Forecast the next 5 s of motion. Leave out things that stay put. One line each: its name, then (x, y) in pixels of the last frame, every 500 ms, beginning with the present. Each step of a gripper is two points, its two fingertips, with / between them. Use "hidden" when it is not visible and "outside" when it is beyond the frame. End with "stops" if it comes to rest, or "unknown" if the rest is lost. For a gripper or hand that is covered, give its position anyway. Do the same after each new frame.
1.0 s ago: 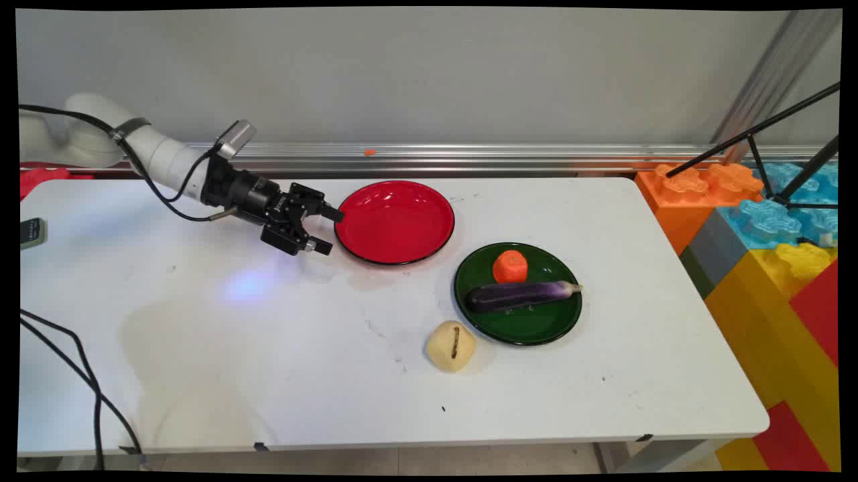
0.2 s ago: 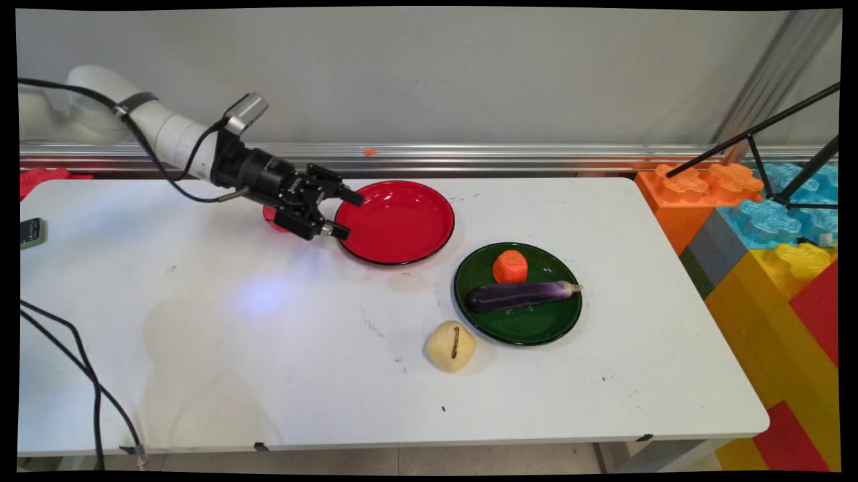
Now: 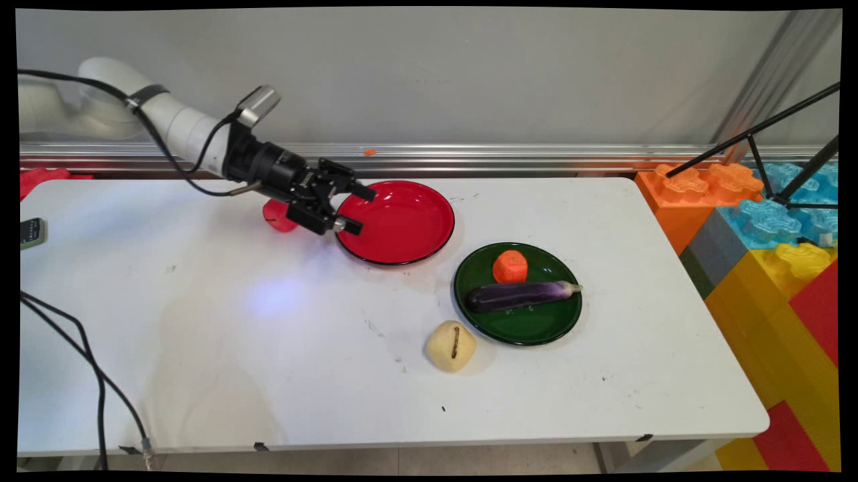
black robot gripper: (361, 229)/(374, 195) (395, 228)/(406, 194) (433, 230)/(440, 197) (459, 237)/(462, 205) (473, 246)/(476, 214) (487, 255)/(488, 223) (500, 260)/(501, 228) (511, 262)/(511, 232) (517, 268)/(517, 239) (519, 277)/(519, 246) (523, 281)/(521, 252)

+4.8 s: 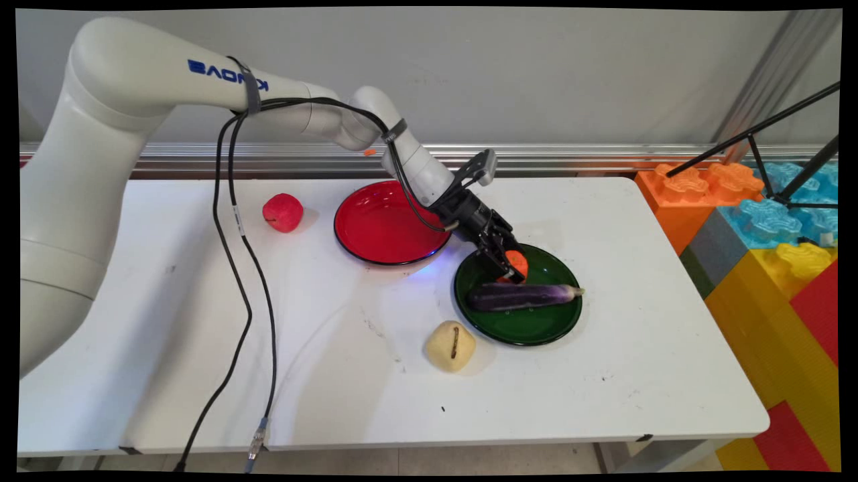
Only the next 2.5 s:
orange carrot piece: (511, 268) (513, 270) (512, 264) (491, 255) (464, 256) (433, 266)
black robot gripper: (521, 281)/(520, 250) (525, 280)/(523, 255) (524, 272)/(523, 248) (503, 262)/(505, 239) (476, 263)/(480, 240) (444, 274)/(449, 249)

